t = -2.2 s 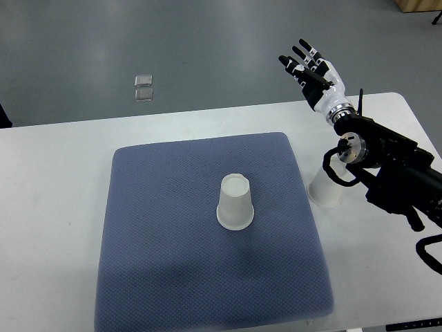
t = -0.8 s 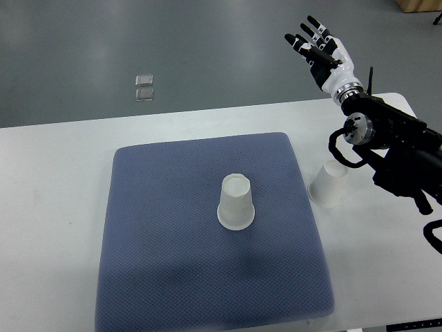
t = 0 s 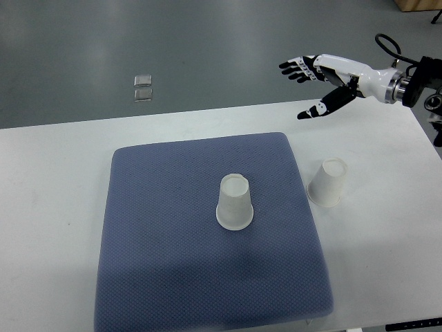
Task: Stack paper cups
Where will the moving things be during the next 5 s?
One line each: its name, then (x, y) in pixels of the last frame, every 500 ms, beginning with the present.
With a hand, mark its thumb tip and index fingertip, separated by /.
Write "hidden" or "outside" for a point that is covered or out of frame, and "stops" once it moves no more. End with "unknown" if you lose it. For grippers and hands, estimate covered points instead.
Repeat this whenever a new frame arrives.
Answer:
white paper cup: (328, 183) (328, 183) (328, 183) (328, 183) (328, 183) (328, 183) (313, 157) (294, 127) (253, 143) (236, 160) (235, 168)
white and black robot hand: (298, 117)/(280, 66) (346, 170)/(304, 138) (349, 185)/(307, 157) (346, 191)/(307, 163) (343, 192)/(309, 169) (338, 187)/(314, 173) (323, 161)/(298, 148) (305, 129)/(278, 118) (265, 145)/(234, 136) (247, 162)/(215, 155) (246, 169)/(215, 162)

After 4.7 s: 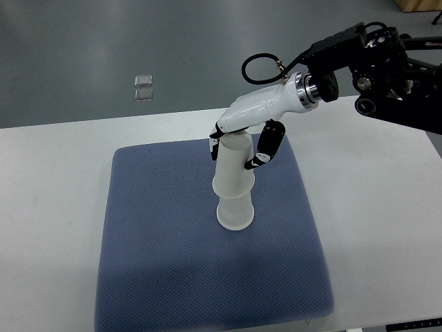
white paper cup: (234, 165) (236, 171) (237, 177) (234, 185) (227, 193) stops
white paper cup: (235, 202) (235, 202) (235, 202) (232, 201) (227, 199) stops
white and black robot hand: (245, 166)/(214, 159) (247, 171)/(216, 164) (248, 178)/(218, 170) (248, 185)/(211, 171) (249, 191)/(197, 167) (270, 144)/(225, 124) (297, 83)/(263, 72) (325, 23)/(302, 20) (332, 48)/(314, 40) (323, 66)/(307, 55) (323, 70)/(306, 60)

